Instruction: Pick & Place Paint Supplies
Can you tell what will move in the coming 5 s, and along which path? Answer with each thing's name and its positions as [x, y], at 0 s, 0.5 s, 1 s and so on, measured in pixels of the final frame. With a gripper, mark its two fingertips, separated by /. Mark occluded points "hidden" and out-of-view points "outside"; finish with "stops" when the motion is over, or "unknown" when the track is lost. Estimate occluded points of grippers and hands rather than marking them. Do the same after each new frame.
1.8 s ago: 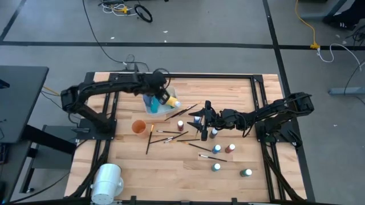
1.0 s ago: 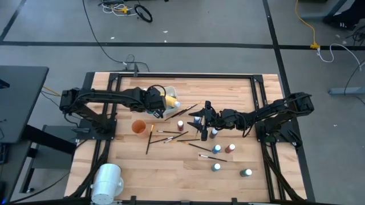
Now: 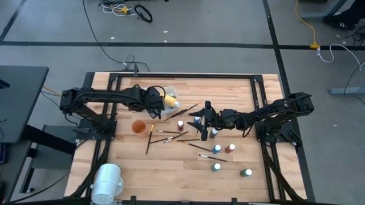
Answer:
robot's left gripper: [146, 96]/[151, 102] [144, 85]/[150, 91] [134, 79]/[140, 85] [135, 84]/[140, 90] [137, 84]/[142, 90] [137, 84]/[143, 90] [137, 84]/[143, 90] [138, 85]/[143, 90] [139, 84]/[144, 90] [143, 84]/[148, 91] [144, 85]/[149, 91]
robot's right gripper: [187, 122]/[188, 114] [188, 120]/[190, 113] [175, 116]/[177, 106] [172, 111]/[175, 102] [173, 112]/[175, 103] [173, 109]/[175, 104] [173, 107]/[174, 104] [174, 105]/[175, 102] [172, 106]/[173, 102] [168, 104]/[169, 100] [164, 98]/[165, 94]

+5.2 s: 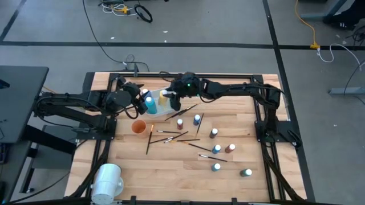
large yellow paint bottle: [163, 98] [156, 96] stops
small crimson paint bottle: [180, 124] [180, 124] [180, 124] [180, 124] [180, 124] [180, 124] [180, 124] [180, 123] [173, 119] [166, 115] [161, 112]
robot's left gripper: [144, 85]/[149, 91] [144, 85]/[149, 91] [144, 85]/[149, 91] [144, 87]/[149, 93] [141, 92]/[146, 98] [145, 104]/[149, 109] [152, 101]/[156, 107] [153, 95]/[157, 101] stops
robot's right gripper: [164, 95]/[165, 91] [153, 92]/[154, 89] [153, 92]/[154, 86] [156, 90]/[158, 83] [167, 105]/[168, 97] [176, 120]/[176, 113] [179, 124]/[178, 117] [179, 123]/[179, 116] [176, 122]/[176, 118] [161, 106]/[162, 101] [158, 105]/[159, 101]

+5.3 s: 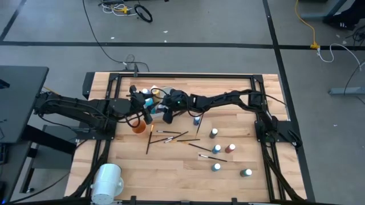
robot's left gripper: [156, 95]/[159, 101] [156, 95]/[159, 102] [156, 95]/[159, 102] [160, 100]/[162, 107] [181, 113]/[182, 120] [197, 111]/[199, 119] [197, 112]/[199, 120] [198, 113]/[199, 120] [198, 115]/[199, 119] [194, 109]/[195, 113] [174, 96]/[176, 101]
robot's right gripper: [158, 109]/[159, 105] [155, 109]/[157, 104] [157, 108]/[159, 101] [180, 116]/[182, 109] [198, 119]/[200, 112] [210, 120]/[212, 114] stops

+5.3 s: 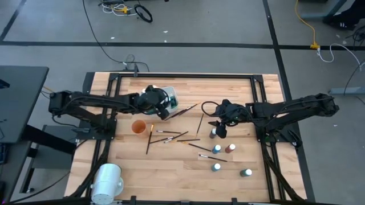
robot's left gripper: [168, 97]/[170, 101] [164, 97]/[167, 101] [167, 92]/[170, 96] [168, 100]/[172, 102] [167, 101]/[171, 103] [162, 105]/[166, 107] [161, 105]/[165, 108] [163, 103]/[167, 106] [158, 103]/[163, 106] [159, 103]/[164, 107] [160, 99]/[165, 103]
robot's right gripper: [208, 123]/[210, 116] [206, 122]/[208, 115] [202, 119]/[203, 112] [200, 120]/[201, 113] [199, 122]/[200, 114] [198, 120]/[198, 112] stops

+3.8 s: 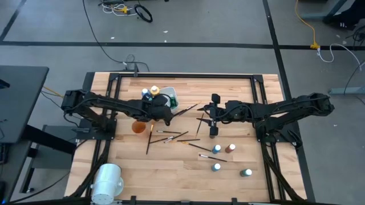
small black paint bottle: [213, 133] [213, 133] [213, 133] [213, 133] [213, 133] [213, 133] [213, 134] [197, 122] [175, 102] [167, 93] [165, 95]
robot's left gripper: [162, 102]/[166, 105] [156, 104]/[161, 106] [158, 101]/[164, 105] [163, 95]/[168, 99] [166, 92]/[170, 98] [157, 89]/[162, 95] [157, 88]/[162, 94] [151, 83]/[156, 89] [147, 82]/[152, 88] [142, 85]/[147, 91] [142, 85]/[147, 91]
robot's right gripper: [197, 118]/[197, 110] [197, 118]/[197, 110] [197, 118]/[197, 110] [197, 118]/[197, 110] [201, 126]/[201, 118] [212, 135]/[212, 127] [214, 135]/[213, 129] [200, 124]/[201, 119] [171, 103]/[171, 98] [166, 95]/[167, 91] [164, 96]/[164, 91]

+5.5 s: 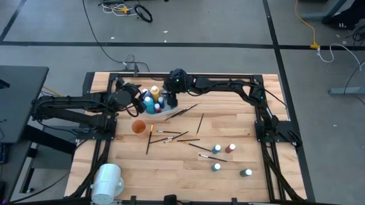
white plastic bin: [160, 102] [160, 102] [160, 102] [160, 102] [161, 102] [165, 108] stops
large yellow paint bottle: [156, 95] [156, 95] [156, 95] [156, 95] [155, 96] [160, 102] [162, 105] stops
large turquoise paint bottle: [149, 105] [149, 105] [149, 105] [149, 105] [151, 107] [159, 114] [161, 117] stops
large periwinkle paint bottle: [147, 97] [147, 97] [147, 97] [147, 97] [147, 99] [153, 108] [155, 110] stops
small crimson paint bottle: [157, 109] [157, 109] [157, 109] [157, 109] [160, 110] [166, 115] [169, 117] stops
small dark blue paint bottle: [161, 103] [161, 103] [161, 103] [161, 103] [163, 104] [166, 108] [168, 110] stops
small black paint bottle: [165, 95] [166, 95] [166, 95] [166, 95] [165, 95] [167, 99] [169, 101] stops
long black paintbrush: [177, 114] [177, 114] [177, 114] [177, 114] [177, 114] [180, 116] [184, 118] stops
robot's right gripper: [162, 94]/[163, 88] [168, 95]/[169, 88] [174, 94]/[178, 90] [174, 99]/[178, 95] [175, 98]/[176, 97] [178, 97]/[178, 97] [181, 102]/[181, 102] [182, 101]/[183, 99] [193, 106]/[194, 102] [206, 130]/[206, 125] [207, 147]/[206, 143]

